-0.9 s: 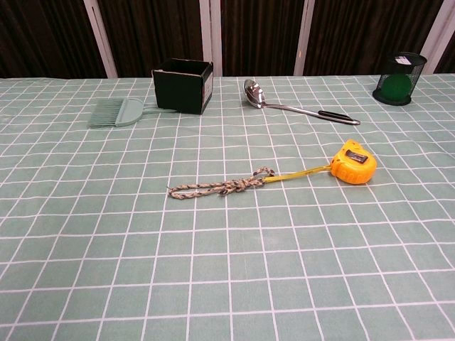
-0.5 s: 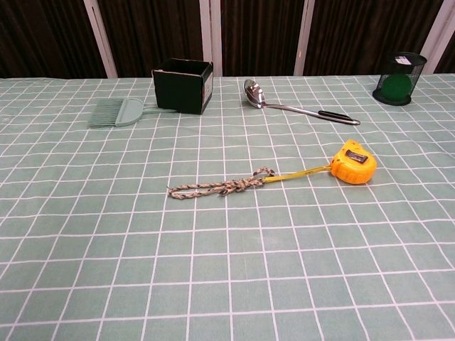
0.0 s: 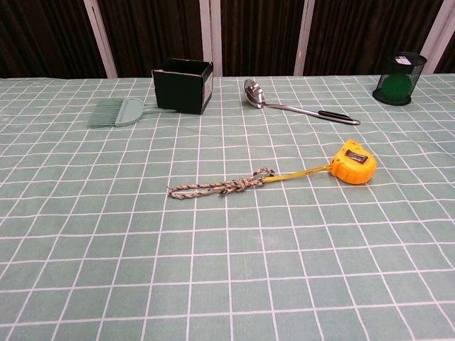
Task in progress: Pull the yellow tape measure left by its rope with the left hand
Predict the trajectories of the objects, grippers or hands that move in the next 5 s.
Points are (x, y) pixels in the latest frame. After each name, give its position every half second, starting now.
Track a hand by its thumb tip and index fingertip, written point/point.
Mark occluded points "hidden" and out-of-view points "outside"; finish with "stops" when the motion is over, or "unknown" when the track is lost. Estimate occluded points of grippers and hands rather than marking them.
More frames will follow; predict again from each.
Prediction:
yellow tape measure: (353, 163) (353, 163) (353, 163) (353, 163) (353, 163) (353, 163) (353, 163) (350, 164) (334, 165) (303, 166) (245, 166)
braided rope loop: (223, 185) (223, 185) (223, 185) (223, 185) (223, 185) (223, 185) (223, 186) (220, 184) (204, 160) (174, 125) (119, 94)
left robot hand: outside (86, 147)/(97, 119) (149, 183)/(155, 165) (179, 191)/(184, 176) (184, 199)/(188, 188) (188, 203)/(191, 192) (184, 202)/(188, 192) (179, 192)/(182, 186) (161, 156)/(165, 152) (130, 109)/(136, 104) (74, 69)/(82, 63)

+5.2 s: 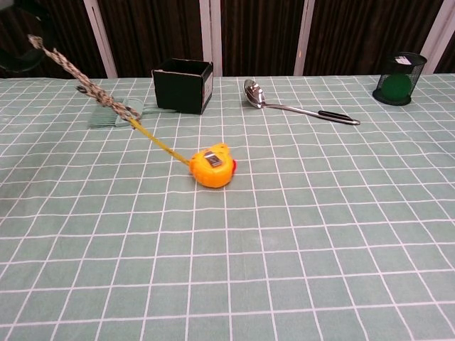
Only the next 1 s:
yellow tape measure: (212, 166) (112, 162) (64, 161)
braided rope loop: (87, 82) (16, 85) hidden
robot's left hand: (50, 26) outside outside

